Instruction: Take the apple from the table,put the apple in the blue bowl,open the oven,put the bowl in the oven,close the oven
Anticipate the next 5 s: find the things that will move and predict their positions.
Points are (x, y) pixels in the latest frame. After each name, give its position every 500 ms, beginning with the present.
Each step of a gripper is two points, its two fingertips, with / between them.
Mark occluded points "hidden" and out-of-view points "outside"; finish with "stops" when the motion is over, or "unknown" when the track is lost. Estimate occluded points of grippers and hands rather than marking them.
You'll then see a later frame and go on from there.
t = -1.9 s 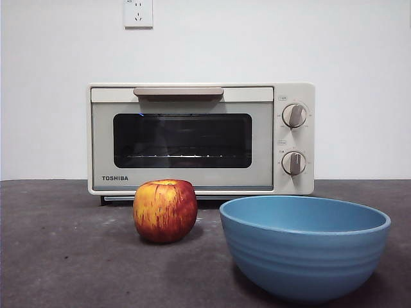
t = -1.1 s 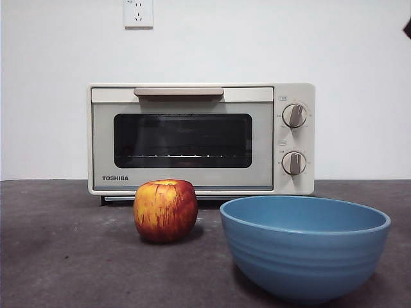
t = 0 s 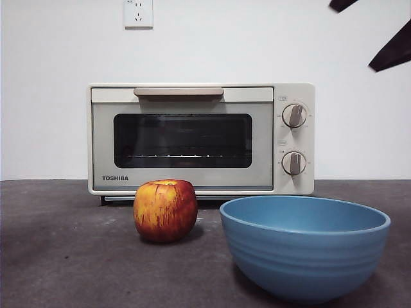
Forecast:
red and yellow apple: (166, 211) (166, 211) (166, 211) (166, 211) (167, 211) (165, 162) (246, 186) (297, 216) (299, 239) stops
left gripper: outside outside outside outside outside outside outside outside outside (85, 43)/(88, 37) (156, 66)/(159, 62)
right gripper: (333, 8)/(372, 68) (241, 35)/(290, 87) (165, 109)/(224, 134) (136, 181)/(197, 187) (134, 218)/(193, 212) (134, 167)/(192, 164) (211, 196)/(277, 182) (257, 226)/(328, 204) (286, 195)/(350, 174) (361, 124)/(396, 107) (408, 138)/(410, 123)

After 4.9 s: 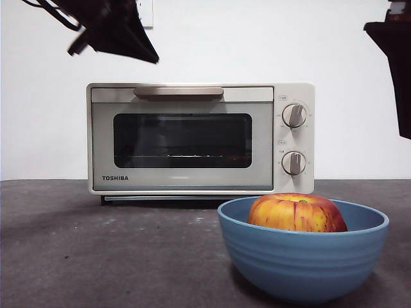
red and yellow apple: (298, 238) (298, 238) (298, 238) (298, 238) (298, 238) (298, 238) (306, 236) (236, 121) (180, 122) (194, 125) (196, 132)
blue bowl: (304, 248) (304, 248) (304, 248) (304, 248) (304, 248) (304, 248) (314, 248) (240, 134) (182, 128) (195, 130) (198, 136)
oven door with glass window: (182, 139) (182, 139) (178, 149) (175, 191) (175, 200) stops
left gripper: (155, 63)/(159, 59) (162, 84)/(165, 81) (179, 122)/(184, 119) (174, 108)/(179, 104) (95, 24)/(100, 20) (24, 7)/(29, 1) (12, 5)/(18, 0) (18, 19)/(26, 12) (18, 19)/(26, 12) (18, 19)/(26, 12) (15, 22)/(24, 14)
right gripper: (408, 138)/(410, 123) (408, 138)/(410, 123) (407, 129)/(410, 114) (396, 121)/(410, 107) (365, 166)/(410, 151) (348, 223)/(387, 232) (358, 241)/(387, 236) (284, 123)/(301, 129) (220, 124)/(222, 131) (229, 126)/(231, 132) (231, 131)/(233, 137)

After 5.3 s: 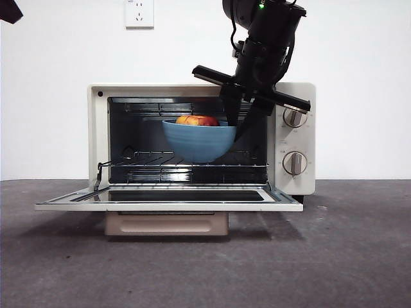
red and yellow apple: (197, 136) (195, 138) (195, 138) (195, 138) (195, 138) (195, 138) (195, 138) (197, 133) (198, 128) (198, 133) (198, 133)
blue bowl: (199, 141) (198, 142) (198, 142) (198, 142) (198, 142) (198, 142) (198, 142) (199, 138) (200, 131) (200, 137) (200, 137)
oven door with glass window: (175, 200) (175, 200) (175, 200) (175, 200) (175, 200) (175, 200) (175, 200) (176, 185) (181, 140) stops
left gripper: (13, 23)/(22, 15) (13, 23)/(22, 15) (13, 23)/(22, 15) (30, 30)/(37, 24) (27, 107)/(32, 100) (37, 168)/(42, 163) (58, 219)/(62, 214) (73, 204)/(78, 199) (94, 145)/(97, 141) (82, 101)/(85, 97) (35, 35)/(39, 31)
right gripper: (232, 135)/(234, 141) (226, 131)/(240, 141) (227, 117)/(243, 122) (230, 48)/(247, 53) outside outside outside outside outside outside outside

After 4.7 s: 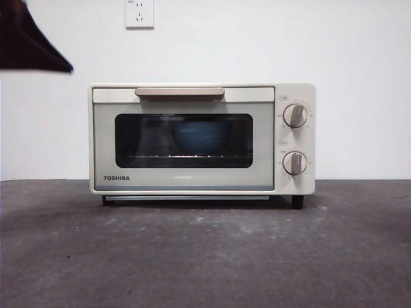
left gripper: (70, 72)/(73, 67) (6, 3)/(10, 0) outside outside outside outside outside outside outside outside outside

